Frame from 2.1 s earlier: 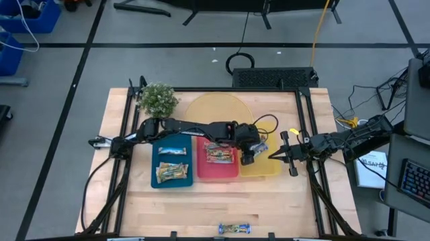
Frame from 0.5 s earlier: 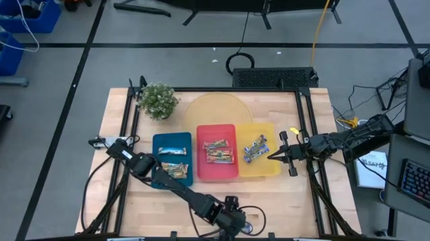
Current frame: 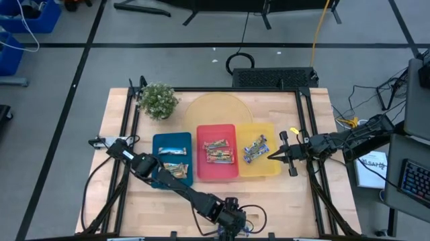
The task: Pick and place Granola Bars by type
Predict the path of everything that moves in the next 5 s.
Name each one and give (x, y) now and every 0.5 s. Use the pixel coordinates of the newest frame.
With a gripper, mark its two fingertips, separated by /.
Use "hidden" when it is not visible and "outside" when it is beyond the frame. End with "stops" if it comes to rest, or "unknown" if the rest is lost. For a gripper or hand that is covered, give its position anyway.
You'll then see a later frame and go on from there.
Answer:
blue-wrapped granola bar: (234, 229) (235, 220) (233, 214) (228, 214) (228, 215) (239, 182) (250, 149) (252, 145) (251, 148) stops
robot's left gripper: (240, 218)/(237, 236) (236, 200)/(236, 217) (234, 193)/(237, 208) (231, 202)/(231, 208) (240, 209)/(239, 214) (258, 177)/(257, 182) (264, 135)/(264, 139) (259, 137)/(258, 141) (261, 143)/(260, 147) (264, 138)/(262, 148) (230, 149)/(230, 150)

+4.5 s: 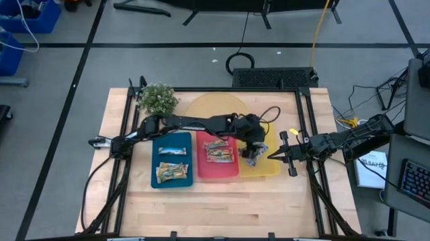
robot's left gripper: (264, 138)/(262, 148) (230, 149)/(230, 150) (201, 144)/(201, 145) (180, 134)/(180, 135) (169, 137)/(169, 137) (169, 135)/(169, 135) (173, 143)/(173, 143) (173, 144)/(173, 144) (173, 148)/(173, 148) stops
robot's right gripper: (268, 157)/(268, 157) (268, 156)/(268, 156) (273, 154)/(273, 154) (273, 147)/(273, 147) (274, 149)/(274, 149) (274, 151)/(274, 151) (273, 152)/(273, 152) (272, 146)/(272, 146) (269, 139)/(269, 139) stops

